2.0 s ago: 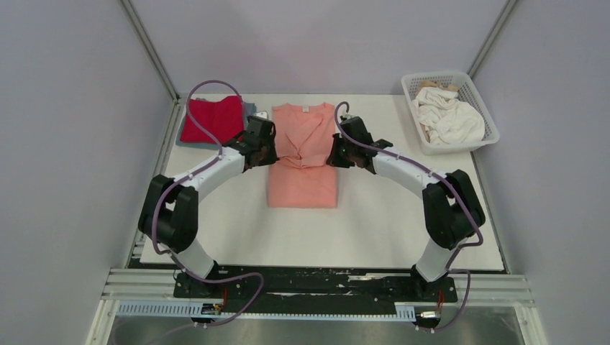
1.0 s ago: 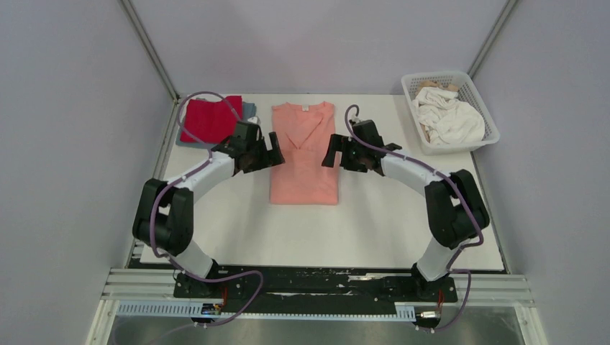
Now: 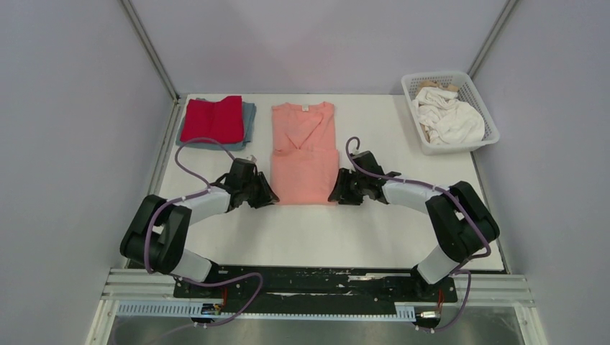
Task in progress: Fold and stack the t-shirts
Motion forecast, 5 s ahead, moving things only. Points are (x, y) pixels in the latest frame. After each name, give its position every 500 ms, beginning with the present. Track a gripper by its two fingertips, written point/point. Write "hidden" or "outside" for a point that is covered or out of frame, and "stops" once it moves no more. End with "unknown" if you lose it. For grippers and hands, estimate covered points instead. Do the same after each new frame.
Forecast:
salmon pink t-shirt: (304, 154) (306, 157) (308, 179) (309, 181) (309, 179) (309, 176) stops
robot's left gripper: (274, 202)/(278, 200) (280, 204)/(280, 204) (279, 222)/(279, 222) (272, 194)/(272, 194) (274, 161)/(274, 161) (279, 146)/(279, 146) (272, 148)/(289, 139) (287, 151)/(305, 144) (289, 183)/(306, 177) (284, 171)/(303, 166) (285, 148)/(303, 141)
robot's right gripper: (329, 199)/(338, 202) (333, 207)/(333, 207) (336, 226)/(337, 226) (340, 198)/(341, 198) (347, 168)/(348, 168) (347, 155)/(348, 155) (345, 145)/(357, 154) (327, 143)/(343, 149) (319, 147)/(333, 156) (324, 145)/(339, 152) (310, 181)/(321, 182)

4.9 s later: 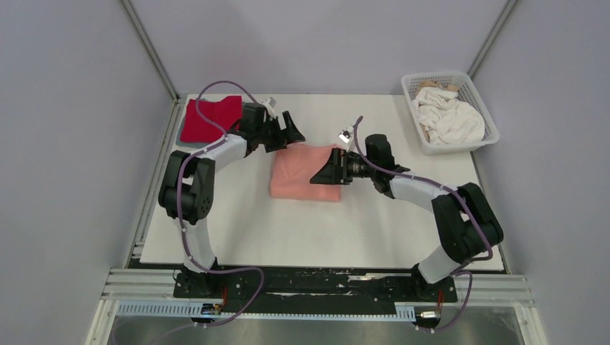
salmon pink t-shirt: (307, 172) (306, 171) (308, 170) (309, 170) (312, 170) (288, 149) (262, 128) (241, 108) (226, 91) (228, 97) (235, 96)
robot's left gripper: (286, 146)/(304, 139) (285, 148)/(301, 140) (267, 142)/(287, 136) (267, 168)/(286, 162) (289, 170)/(293, 169) (275, 156)/(275, 156) (244, 116)/(244, 116) (225, 95)/(225, 95) (214, 79)/(214, 79) (217, 82)/(217, 82) (222, 81)/(222, 81)
robot's right gripper: (311, 179)/(322, 180) (314, 194)/(328, 197) (329, 176)/(347, 176) (337, 187)/(357, 188) (340, 186)/(362, 188) (343, 185)/(365, 187) (346, 186)/(370, 188) stops

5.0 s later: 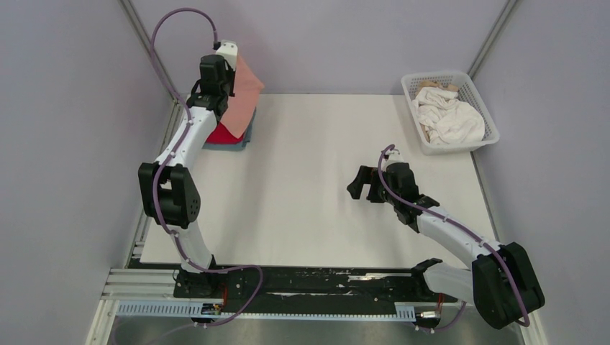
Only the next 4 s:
salmon pink t-shirt: (235, 96) (230, 102) (225, 108) (221, 110) (219, 112) stops
robot's left gripper: (222, 81)/(222, 81) (224, 88)/(224, 88) (204, 98)/(204, 98) (193, 105)/(197, 105) (178, 113)/(202, 108) (186, 104)/(210, 96) (191, 131)/(211, 120) (191, 116)/(214, 104) (237, 188)/(260, 185)
robot's right gripper: (349, 187)/(373, 189) (348, 187)/(373, 189) (348, 190)/(372, 192) (347, 191)/(371, 193) (347, 188)/(370, 190) (347, 186)/(371, 188) (347, 188)/(370, 190) (359, 180)/(383, 183) (370, 187)/(394, 193)

